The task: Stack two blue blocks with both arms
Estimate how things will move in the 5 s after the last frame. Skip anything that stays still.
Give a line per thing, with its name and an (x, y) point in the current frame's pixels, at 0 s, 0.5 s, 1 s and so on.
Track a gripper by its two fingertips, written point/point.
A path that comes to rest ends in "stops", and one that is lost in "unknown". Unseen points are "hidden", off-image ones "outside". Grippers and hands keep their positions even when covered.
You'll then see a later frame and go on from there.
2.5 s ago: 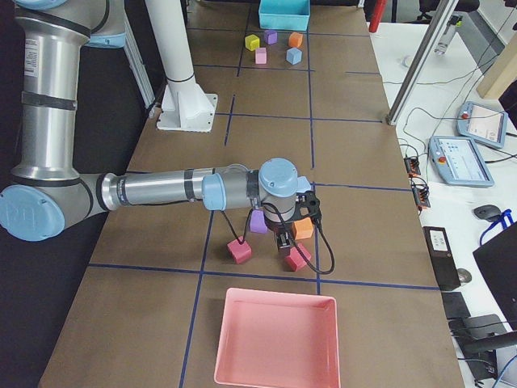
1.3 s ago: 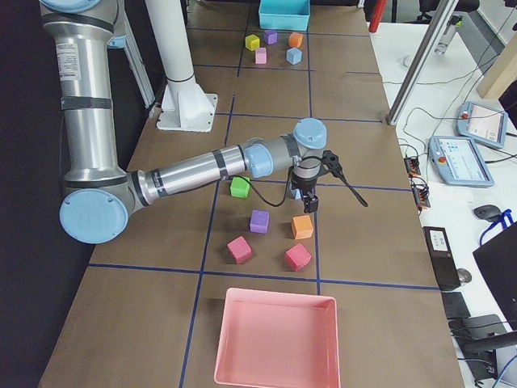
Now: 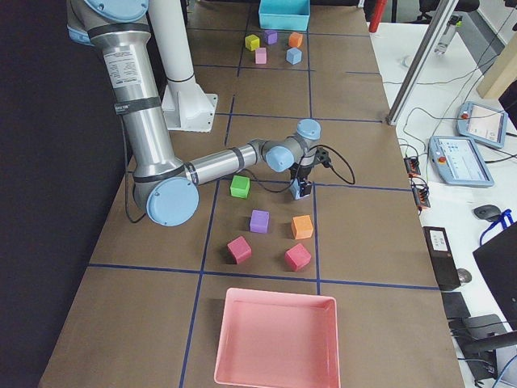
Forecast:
light blue block: (301, 188) (299, 162) (298, 136) (297, 109) (296, 110) stops
robot's left gripper: outside outside outside outside outside outside outside outside outside outside (301, 2)/(296, 7)
robot's right gripper: (293, 181)/(301, 196) (297, 173)/(302, 183) (302, 135)/(303, 144) (295, 105)/(294, 112) (291, 106)/(290, 113) (291, 110)/(290, 117) (296, 97)/(295, 109) (315, 94)/(317, 107) (327, 142)/(336, 160) (305, 209)/(317, 233) (263, 251)/(269, 279)

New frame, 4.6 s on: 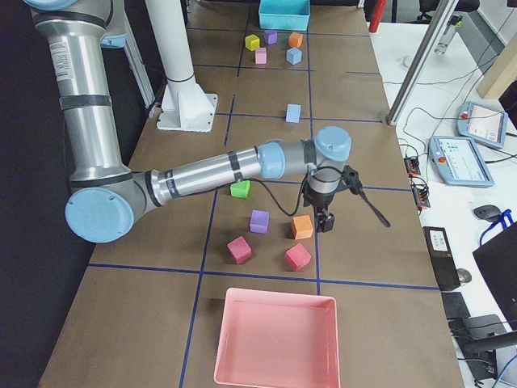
light blue block: (294, 56) (294, 56) (294, 56) (294, 56) (294, 56) (294, 56) (295, 56) (299, 57) (302, 58) (298, 73) (294, 89)
robot's left gripper: outside (300, 7)/(296, 12) (300, 34)/(295, 40) (301, 42)/(293, 48) (298, 46)/(290, 52) (296, 51)/(287, 57) (294, 56)/(287, 61) (295, 59)/(290, 62) (302, 59)/(299, 63) (296, 80)/(295, 86) (293, 96)/(292, 103)
robot's right gripper: (295, 224)/(306, 249) (261, 251)/(266, 279) stops

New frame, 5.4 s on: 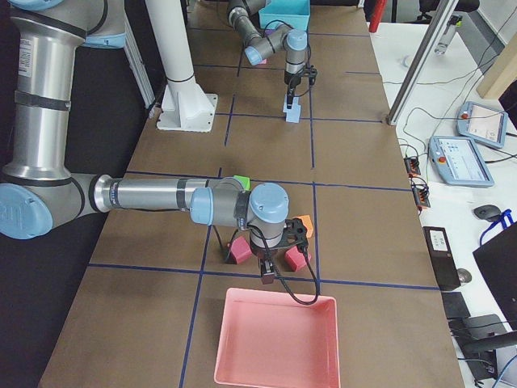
robot's left gripper: (291, 101)/(290, 109) (292, 100)/(291, 108) (301, 89)/(299, 99) (303, 59)/(299, 69) (305, 20)/(298, 27) outside/(285, 1) outside stops

